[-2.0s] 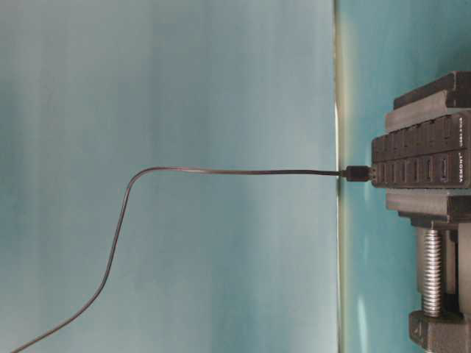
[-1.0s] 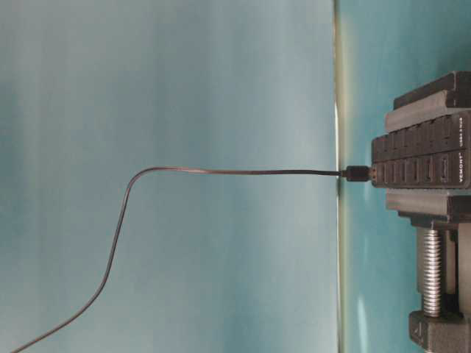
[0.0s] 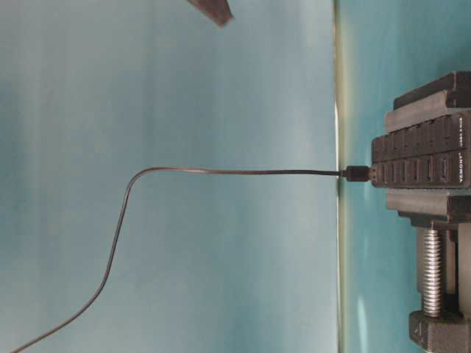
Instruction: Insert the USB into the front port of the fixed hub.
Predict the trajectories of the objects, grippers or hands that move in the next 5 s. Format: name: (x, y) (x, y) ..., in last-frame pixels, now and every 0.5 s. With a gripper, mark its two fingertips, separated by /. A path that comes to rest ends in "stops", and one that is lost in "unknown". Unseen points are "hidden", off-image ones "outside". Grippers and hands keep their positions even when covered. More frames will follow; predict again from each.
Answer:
robot's right gripper: (230, 16)/(230, 16) (272, 68)/(272, 68) (306, 114)/(306, 114) (316, 139)/(316, 139) (330, 150)/(330, 150) (340, 149)/(338, 149) (346, 165)/(318, 156) (356, 178)/(326, 168) (365, 188)/(334, 176) (356, 192)/(331, 181) (348, 190)/(338, 186)

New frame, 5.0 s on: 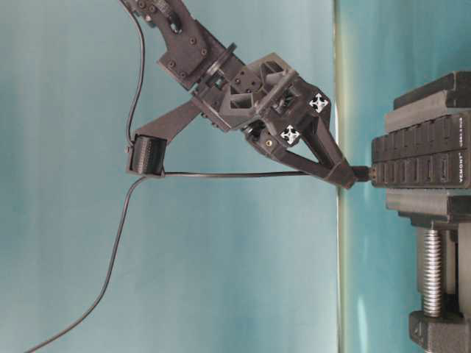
black USB cable plug: (358, 174) (358, 174) (358, 174) (331, 181) (301, 184) (303, 182) (326, 173) (367, 169) (396, 167) (407, 166) (414, 167)
robot's right gripper: (348, 190)/(338, 186) (349, 188)/(340, 185) (350, 187)/(345, 185) (337, 191)/(333, 189) (281, 194)/(278, 192) (280, 195)/(278, 193) (304, 187)/(301, 186) (342, 185)/(337, 185) (378, 184)/(371, 184) (397, 182)/(390, 182) (405, 185)/(398, 185)

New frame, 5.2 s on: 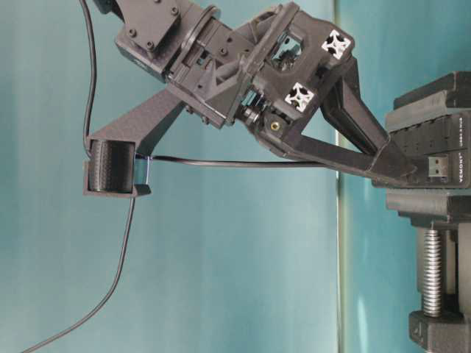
black USB cable plug: (417, 167) (419, 169) (422, 170) (427, 169) stops
robot's right gripper: (405, 185)/(398, 185) (410, 186)/(403, 186) (426, 186)/(418, 186) (448, 183)/(440, 182) (458, 180)/(449, 180) (461, 179)/(439, 178) (421, 178)/(382, 176) (411, 178)/(378, 176) (394, 178)/(385, 177) (402, 176)/(395, 175) (433, 175)/(425, 174)

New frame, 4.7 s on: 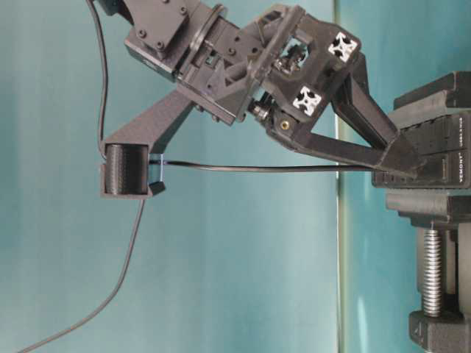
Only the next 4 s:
robot's right gripper: (416, 175)/(409, 174) (437, 171)/(429, 171) (436, 174)/(425, 173) (427, 181)/(391, 175) (395, 175)/(366, 171) (372, 147)/(348, 149) (330, 120)/(317, 127) (316, 97)/(307, 111) (326, 89)/(315, 106)

